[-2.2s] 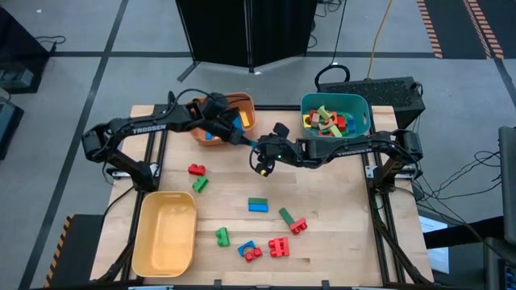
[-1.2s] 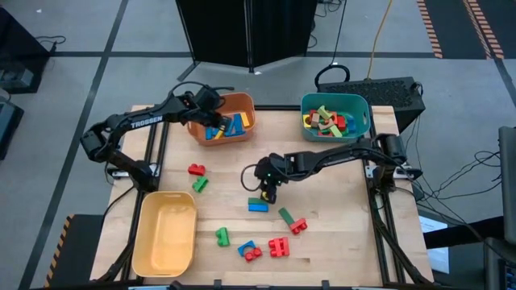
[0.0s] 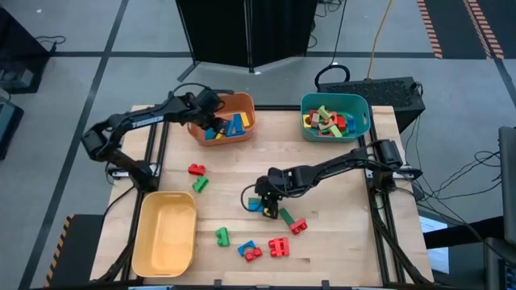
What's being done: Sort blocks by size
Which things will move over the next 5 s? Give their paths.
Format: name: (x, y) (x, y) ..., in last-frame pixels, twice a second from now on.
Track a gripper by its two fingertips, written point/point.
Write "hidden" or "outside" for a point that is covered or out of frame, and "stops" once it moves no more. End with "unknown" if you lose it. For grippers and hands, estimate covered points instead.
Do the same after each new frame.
green rectangular block: (258, 201) (257, 194) (257, 184) (256, 185) (255, 189) (255, 190) (257, 190) (260, 189) (260, 189) (260, 188) (253, 178)
blue rectangular block: (258, 208) (257, 200) (257, 190) (257, 193) (257, 197) stops
robot's right gripper: (261, 202)/(263, 192) (261, 196)/(264, 187) (262, 187)/(265, 178) (263, 203)/(265, 194) (257, 190)/(259, 181) (252, 181)/(251, 172) (259, 181)/(260, 172) (263, 183)/(259, 173) (266, 186)/(259, 179) (268, 187)/(264, 183) (257, 178)/(256, 174)

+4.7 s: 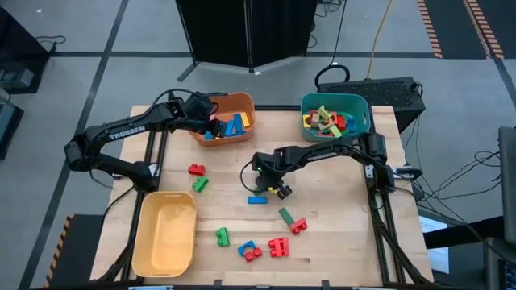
green rectangular block: (260, 188) (250, 172) (241, 156) (234, 142) (234, 139) (233, 136) (232, 135) (227, 129) hidden hidden hidden
robot's left gripper: (216, 126)/(223, 128) (224, 133)/(230, 135) (226, 137)/(231, 138) (226, 137)/(231, 139) (227, 134)/(232, 135) (229, 133)/(234, 133) (232, 133)/(234, 134) (230, 125)/(231, 125) (223, 120)/(225, 121) (224, 125)/(226, 125) (222, 127)/(224, 127)
robot's right gripper: (268, 187)/(265, 184) (250, 170)/(250, 165) (242, 146)/(242, 141) (242, 144)/(242, 139) (241, 138)/(241, 133) (237, 135)/(238, 130) (238, 134)/(239, 129) (241, 132)/(244, 122) (251, 134)/(256, 124) (257, 147)/(261, 137) (267, 165)/(272, 155)

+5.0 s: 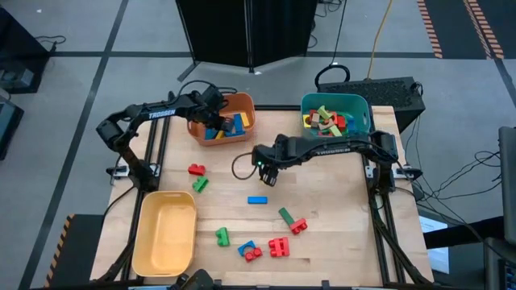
blue rectangular block: (257, 200) (257, 200) (257, 200) (257, 200) (257, 200) (256, 195) (255, 190) (254, 185) (254, 160) (253, 152) (252, 149)
robot's left gripper: (222, 127)/(224, 127) (220, 125)/(225, 126) (221, 122)/(227, 123) (216, 114)/(222, 115) (221, 122)/(226, 126) (226, 134)/(230, 138) (228, 143)/(231, 148) (228, 147)/(230, 154) (233, 146)/(236, 152) (241, 151)/(246, 154) (243, 143)/(248, 146)
robot's right gripper: (267, 165)/(272, 155) (270, 172)/(274, 163) (270, 183)/(274, 173) (277, 189)/(282, 180) (266, 208)/(267, 197) (263, 206)/(263, 196) (262, 205)/(263, 197) (260, 194)/(261, 190) (260, 162)/(262, 157) (259, 155)/(260, 150) (259, 151)/(261, 146)

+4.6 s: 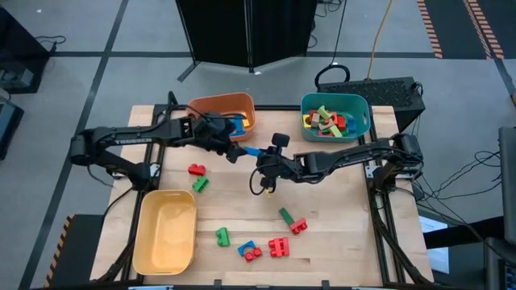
blue rectangular block: (252, 151) (252, 148) (252, 145) (249, 139) (243, 128) (225, 125) (206, 129) stops
robot's left gripper: (243, 150)/(247, 153) (245, 142)/(249, 144) (248, 142)/(252, 144) (250, 143)/(251, 144) (246, 133)/(247, 133) (228, 115)/(229, 116) (226, 124)/(227, 125) (224, 122)/(226, 123) (224, 124)/(231, 128) (221, 119)/(228, 123) (221, 121)/(227, 126)
robot's right gripper: (259, 155)/(260, 150) (259, 150)/(260, 146) (258, 149)/(260, 144) (257, 147)/(259, 142) (259, 146)/(262, 139) (274, 159)/(278, 152) (280, 186)/(284, 180) (284, 201)/(291, 197) (284, 216)/(291, 211) (281, 221)/(290, 214) (285, 217)/(288, 214)

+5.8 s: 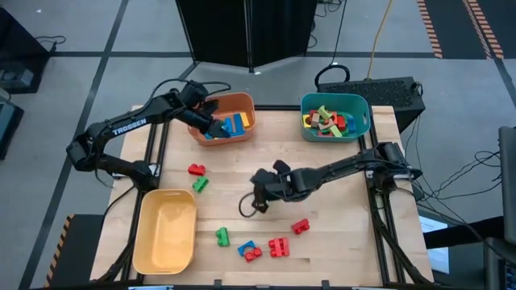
green rectangular block: hidden hidden (243, 143) (239, 139) (236, 135) (222, 125) (213, 125) stops
robot's left gripper: (225, 134)/(230, 137) (229, 139)/(234, 141) (232, 139)/(236, 142) (236, 134)/(240, 137) (237, 133)/(239, 134) (230, 120)/(231, 121) (221, 123)/(222, 123) (218, 123)/(223, 124) (217, 117)/(223, 117) (209, 124)/(213, 126) (209, 138)/(213, 141)
robot's right gripper: (258, 187)/(261, 183) (251, 164)/(253, 160) (245, 147)/(247, 142) (240, 141)/(242, 137) (240, 136)/(242, 131) (241, 135)/(248, 125) (241, 151)/(245, 141) (241, 178)/(244, 167) (247, 213)/(243, 203) (239, 238)/(235, 226) (238, 248)/(236, 237)

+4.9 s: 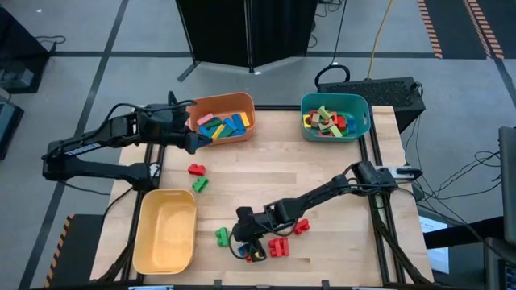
blue arch block: (246, 247) (247, 247) (248, 246) (248, 233) (248, 216) hidden hidden (298, 108) (309, 110) (314, 112) (315, 113)
robot's left gripper: (209, 138)/(213, 141) (209, 141)/(213, 144) (209, 141)/(213, 144) (209, 141)/(213, 145) (209, 141)/(213, 145) (205, 142)/(210, 146) (200, 141)/(206, 145) (199, 137)/(205, 141) (196, 133)/(203, 136) (192, 134)/(199, 137) (192, 138)/(199, 142)
robot's right gripper: (238, 249)/(235, 238) (247, 251)/(244, 239) (249, 244)/(248, 240) (245, 232)/(245, 228) (252, 207)/(252, 202) (262, 177)/(263, 173) (273, 138)/(274, 133) (299, 106)/(300, 102) (315, 107)/(317, 104) (316, 117)/(319, 114) (320, 114)/(325, 110)

